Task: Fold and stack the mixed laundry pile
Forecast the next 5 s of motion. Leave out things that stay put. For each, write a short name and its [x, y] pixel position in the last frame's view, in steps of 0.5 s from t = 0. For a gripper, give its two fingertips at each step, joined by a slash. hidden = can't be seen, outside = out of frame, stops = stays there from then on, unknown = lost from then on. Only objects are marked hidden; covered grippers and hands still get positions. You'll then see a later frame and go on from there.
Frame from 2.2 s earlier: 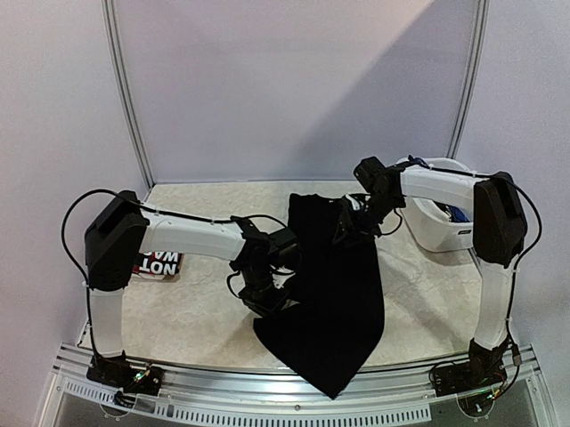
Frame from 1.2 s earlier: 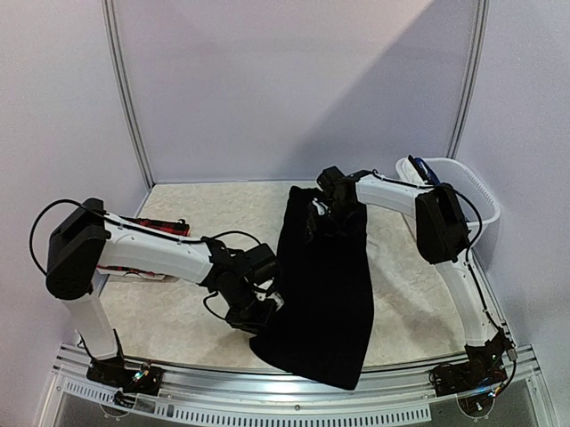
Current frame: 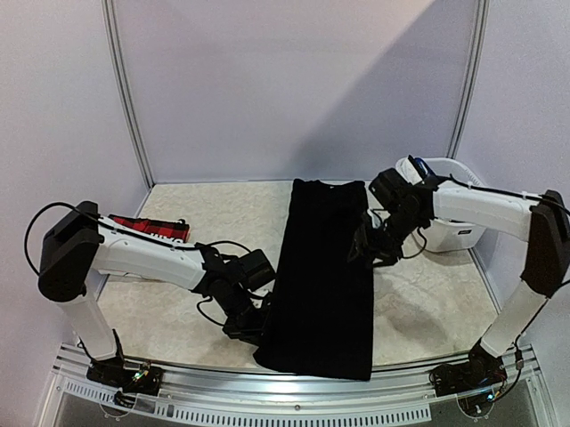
robot's left gripper: [269, 346]/[269, 346] [262, 348]/[277, 346] [247, 365]/[262, 367] [248, 363]/[262, 365] [250, 361]/[262, 363] [251, 362]/[262, 364] [253, 361]/[263, 363] [253, 362]/[264, 364] [255, 360]/[269, 362] [256, 358]/[267, 360] [268, 361]/[268, 361]
robot's right gripper: [348, 261]/[366, 267] [368, 335]/[388, 340] [361, 366]/[379, 371] [354, 367]/[366, 371] [354, 372]/[366, 376] [360, 382]/[373, 385] [365, 372]/[377, 376] [362, 374]/[366, 376] [367, 376]/[367, 376] stops

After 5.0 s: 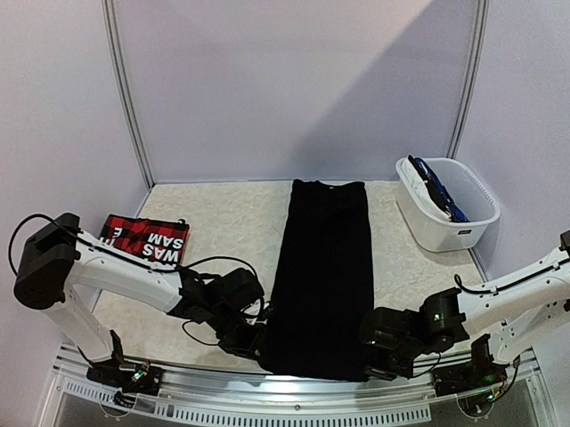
black T-shirt: [323, 284] [322, 281] [322, 274] [324, 259] [327, 249] [327, 244] stops
robot's left gripper: [269, 360]/[269, 360] [267, 349]/[267, 349] [267, 334]/[267, 334] [275, 297]/[275, 297] [289, 263]/[289, 263] [294, 247]/[294, 247] [288, 235]/[288, 235] [292, 239]/[292, 239] [288, 240]/[289, 240] [278, 230]/[288, 220] [266, 223]/[279, 216]
robot's right gripper: [367, 376]/[367, 376] [363, 361]/[363, 362] [367, 346]/[368, 346] [369, 302]/[369, 302] [374, 265]/[375, 265] [375, 246]/[376, 246] [366, 243]/[367, 243] [366, 244]/[366, 244] [366, 237]/[367, 237] [365, 227]/[370, 230] [365, 220]/[372, 224]

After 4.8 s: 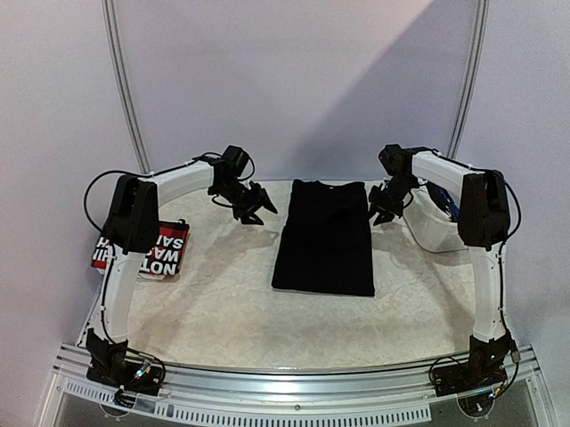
black T-shirt: [326, 240] [326, 240] [329, 243] [334, 250] [341, 259] [343, 261] [342, 260] [340, 259] [335, 257] stops
robot's left gripper: [264, 223]/[276, 212] [282, 243]/[295, 239] [287, 264]/[299, 262] [287, 292]/[300, 292] [297, 276]/[310, 277] [337, 288]/[348, 291] [344, 283]/[353, 286] [331, 265]/[340, 266] [300, 244]/[311, 246] [242, 234]/[271, 252] [244, 258]/[265, 284]
robot's right gripper: [367, 220]/[374, 224] [346, 240]/[353, 243] [352, 281]/[359, 283] [369, 301]/[376, 302] [387, 301]/[394, 303] [387, 304]/[394, 306] [386, 319]/[393, 321] [387, 326]/[394, 328] [395, 325]/[402, 328] [386, 306]/[398, 310] [388, 304]/[403, 312]

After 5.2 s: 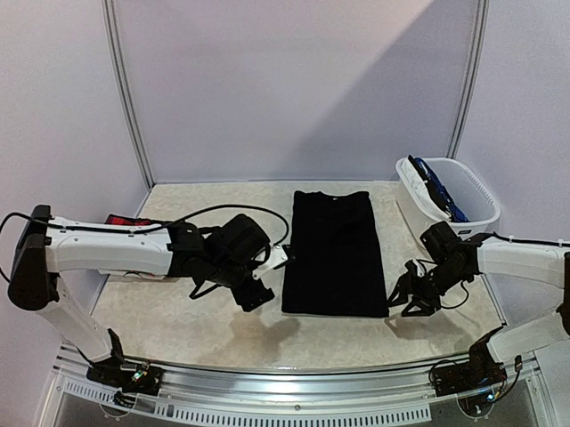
black T-shirt: [334, 256] [334, 256] [334, 256] [334, 256] [334, 256] [333, 261] [329, 268] [328, 276] [329, 279] [334, 274] [334, 266]
robot's left gripper: [257, 269]/[271, 298] [278, 288]/[282, 316] [286, 293]/[286, 318] [289, 298]/[288, 313] [291, 303]/[291, 304] [291, 311]/[291, 311] [293, 317]/[293, 317] [299, 323]/[299, 323] [302, 314]/[302, 314] [298, 272]/[298, 272] [290, 247]/[290, 247]
robot's right gripper: [387, 304]/[403, 313] [380, 310]/[393, 318] [381, 313]/[384, 316] [381, 314]/[382, 315] [382, 314]/[383, 314] [389, 314]/[390, 315] [398, 311]/[399, 312] [410, 309]/[410, 310] [420, 288]/[420, 289] [409, 250]/[409, 251] [386, 222]/[387, 222]

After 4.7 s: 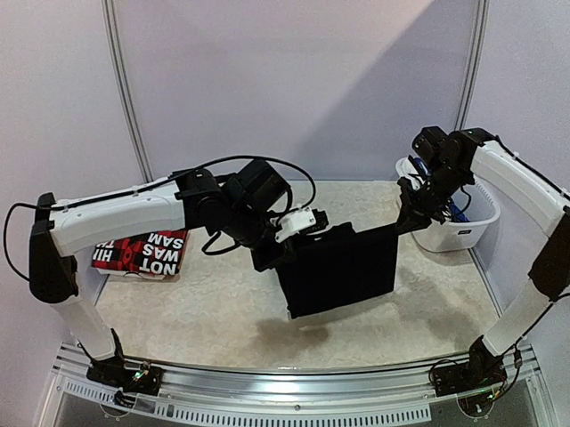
black T-shirt: [337, 270] [331, 262] [328, 257] [327, 255] [327, 254] [327, 254] [327, 254] [327, 258] [328, 265] [328, 273] [328, 278]
robot's left gripper: [293, 258]/[293, 259] [288, 234]/[288, 234] [283, 235]/[284, 236] [279, 237]/[280, 237] [265, 207]/[290, 220] [280, 225]/[298, 239] [306, 265]/[315, 274] [304, 277]/[313, 284] [301, 282]/[309, 288] [278, 307]/[285, 315] [259, 286]/[277, 307]
robot's right gripper: [396, 232]/[397, 232] [377, 210]/[378, 210] [363, 216]/[364, 216] [353, 214]/[353, 215] [344, 199]/[356, 207] [349, 216]/[360, 221] [344, 249]/[349, 251] [345, 265]/[349, 266] [348, 272]/[352, 274] [371, 301]/[376, 303] [385, 292]/[390, 293]

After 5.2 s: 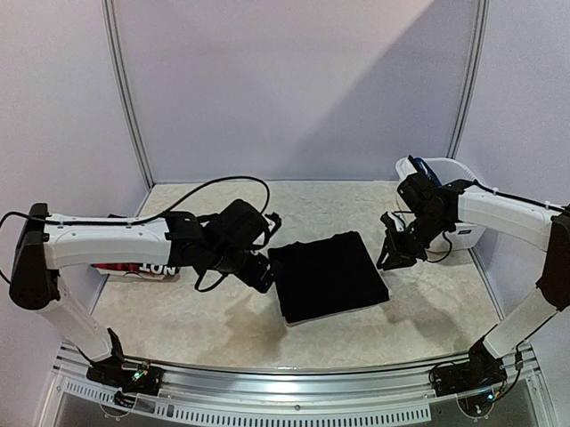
black T-shirt: [328, 278] [328, 278] [328, 278] [328, 276] [326, 274] [320, 277] [292, 281] [259, 288] [223, 284] [177, 274] [161, 265]
robot's left gripper: [246, 253]/[277, 275] [249, 247]/[276, 248] [261, 255]/[281, 254] [277, 258]/[279, 258] [281, 248]/[282, 248] [271, 256]/[272, 256] [243, 259]/[244, 260] [211, 265]/[211, 265] [181, 253]/[181, 253] [149, 237]/[150, 238] [134, 224]/[135, 225]
robot's right gripper: [379, 267]/[384, 268] [376, 265]/[382, 267] [377, 268]/[382, 269] [376, 269]/[382, 270] [373, 263]/[378, 264] [373, 264]/[378, 266] [372, 265]/[378, 266] [370, 268]/[375, 269] [369, 268]/[373, 269] [369, 267]/[374, 268] [364, 259]/[369, 260]

